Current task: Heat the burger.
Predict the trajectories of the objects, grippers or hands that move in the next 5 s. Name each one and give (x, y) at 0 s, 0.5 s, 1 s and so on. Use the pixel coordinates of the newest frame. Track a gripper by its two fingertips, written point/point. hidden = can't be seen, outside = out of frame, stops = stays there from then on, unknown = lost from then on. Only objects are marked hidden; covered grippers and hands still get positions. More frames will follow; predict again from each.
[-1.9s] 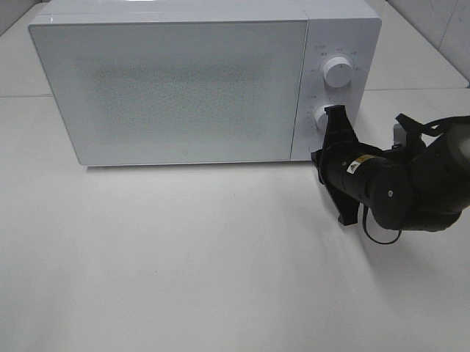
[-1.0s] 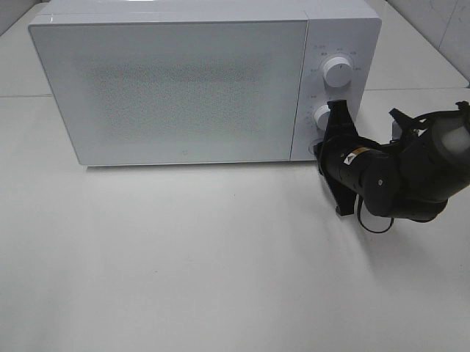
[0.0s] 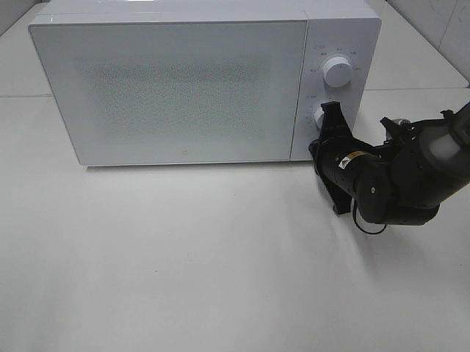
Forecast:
white microwave door: (175, 94) (158, 116) (140, 137) (116, 158) (102, 166) stops
right gripper: (313, 144)/(314, 150) (313, 144)/(314, 150) (313, 143)/(314, 149) (314, 143)/(314, 149) (314, 145)/(315, 151) (316, 150)/(317, 156) (318, 151)/(318, 158) (311, 154)/(309, 165) (306, 174)/(300, 193) (308, 178)/(297, 204) (279, 151)/(269, 184)

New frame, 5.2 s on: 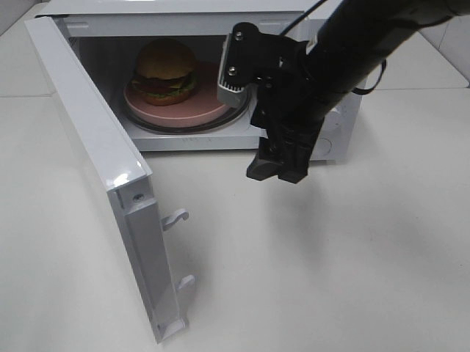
right gripper: (257, 136)/(250, 173) (203, 103)/(201, 142) (187, 97)/(187, 135) (187, 103)/(189, 143) (191, 99)/(193, 137) (192, 95)/(193, 133) (190, 95)/(191, 132) (188, 96)/(188, 132) (185, 96)/(186, 131) stops

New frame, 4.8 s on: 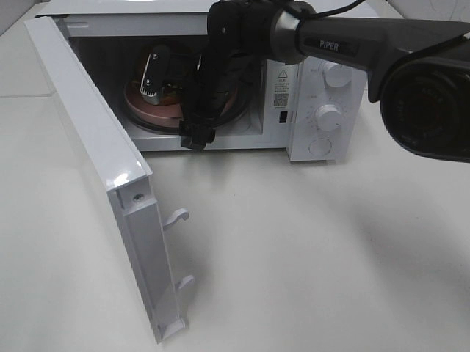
burger: (165, 72) (165, 72) (165, 72) (177, 71) (183, 72) (185, 77) (184, 84) (183, 85) (181, 79) stops
pink plate: (181, 95) (181, 95) (181, 95) (190, 94) (195, 97) (199, 102) (201, 107) (200, 108) (199, 102) (197, 98) (197, 103)
right gripper: (184, 97)/(184, 131) (183, 100)/(183, 132) (185, 113)/(185, 127) (187, 116)/(187, 124) (190, 119)/(190, 127) (195, 124)/(195, 131) (202, 128)/(202, 136) (207, 130)/(207, 137) (207, 126)/(207, 133) (207, 124)/(207, 131) (216, 127)/(216, 134)

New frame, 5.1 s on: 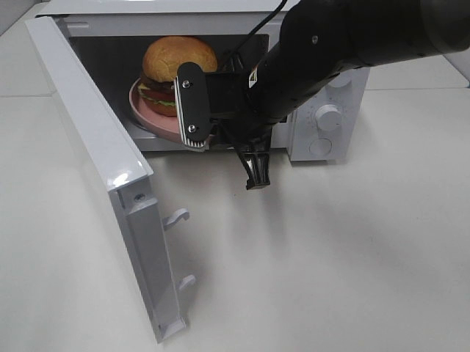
burger: (178, 77) (187, 84) (212, 90) (251, 93) (293, 100) (351, 119) (419, 132) hidden hidden hidden hidden
pink plate: (197, 103) (209, 112) (235, 122) (271, 132) (310, 144) (367, 163) (430, 171) hidden hidden hidden hidden
right gripper: (217, 128)/(217, 135) (236, 138)/(236, 146) (266, 147)/(266, 155) (303, 157)/(303, 166) (343, 169)/(343, 179) (399, 187)/(399, 198) (455, 192)/(455, 202) outside outside outside outside

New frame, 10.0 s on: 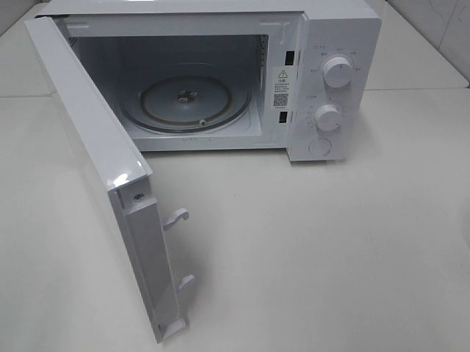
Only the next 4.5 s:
white microwave door: (102, 166) (102, 166) (102, 166) (102, 166) (102, 166) (102, 166) (103, 166) (109, 162) (132, 149) (152, 135)
left gripper: outside outside outside outside outside outside (22, 120)/(25, 131) (68, 125)/(70, 136) (84, 131)/(86, 142) (102, 121)/(104, 132)

